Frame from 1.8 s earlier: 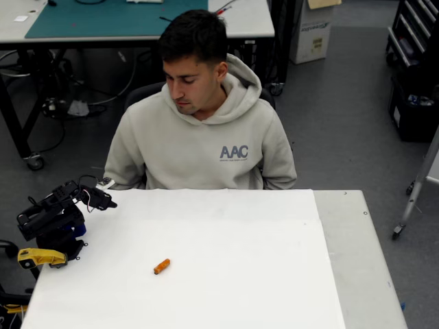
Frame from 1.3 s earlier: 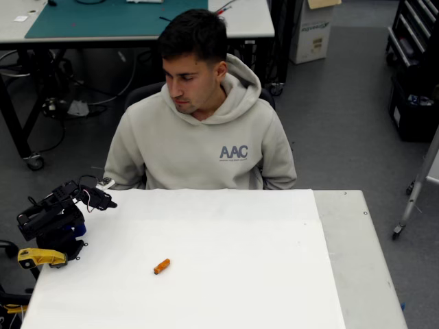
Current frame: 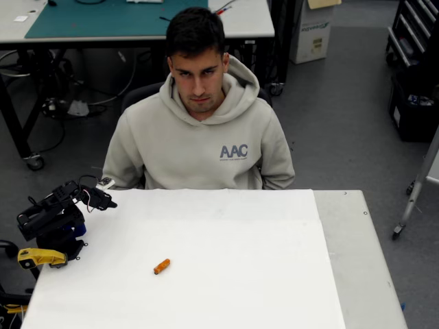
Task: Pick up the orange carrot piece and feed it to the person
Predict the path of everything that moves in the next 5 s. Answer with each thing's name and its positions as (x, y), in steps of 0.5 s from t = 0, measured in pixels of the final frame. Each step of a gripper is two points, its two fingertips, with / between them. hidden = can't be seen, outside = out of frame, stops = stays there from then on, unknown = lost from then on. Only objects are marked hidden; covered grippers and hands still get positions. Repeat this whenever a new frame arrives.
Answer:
gripper: (118, 206)/(118, 206) (118, 206)/(118, 206) (118, 206)/(118, 206) (118, 206)/(118, 206) (118, 206)/(118, 206) (123, 205)/(123, 205) (142, 208)/(142, 208) (155, 223)/(155, 223) (156, 246)/(156, 246) (163, 257)/(163, 257) (163, 257)/(163, 257)

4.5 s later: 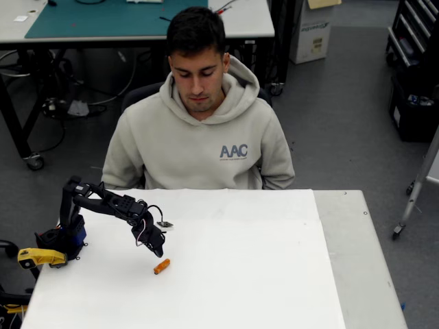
orange carrot piece: (162, 267) (162, 267) (162, 267) (162, 267) (162, 267) (162, 267) (162, 266) (163, 263) (167, 255) (175, 224) (190, 193)
gripper: (163, 257)/(163, 257) (163, 257)/(163, 257) (164, 257)/(165, 260) (164, 258)/(169, 265) (161, 262)/(166, 270) (158, 269)/(163, 277) (157, 269)/(161, 276) (157, 273)/(159, 276) (162, 266)/(164, 269) (175, 228)/(178, 229) (191, 196)/(194, 196)

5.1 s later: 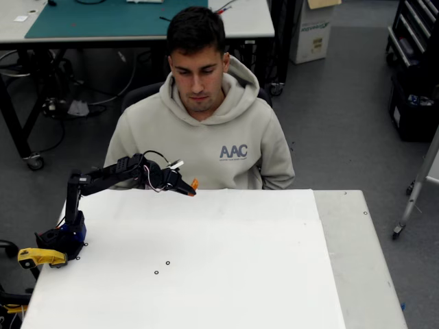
orange carrot piece: (193, 187) (197, 158) (198, 133) (193, 115) (189, 107) (195, 117) (195, 114) (195, 112) (194, 110) stops
gripper: (196, 193)/(198, 193) (211, 169)/(213, 169) (203, 143)/(204, 141) (200, 116)/(199, 114) (199, 114)/(198, 111) (202, 119)/(201, 116) (200, 112)/(199, 110) (201, 112)/(200, 109) (200, 111)/(199, 107) (207, 119)/(205, 114) (207, 120)/(207, 120)

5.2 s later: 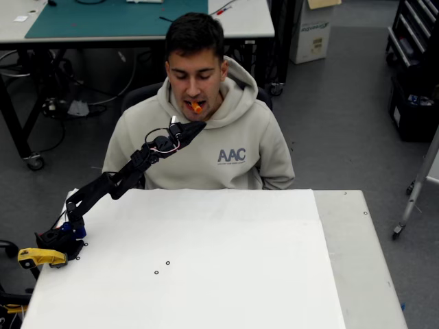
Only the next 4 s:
gripper: (207, 120)/(207, 120) (209, 128)/(209, 128) (198, 141)/(198, 141) (180, 163)/(180, 163) (145, 189)/(145, 189) (130, 201)/(130, 201) (126, 206)/(126, 207) (123, 206)/(123, 207) (122, 204)/(123, 204)

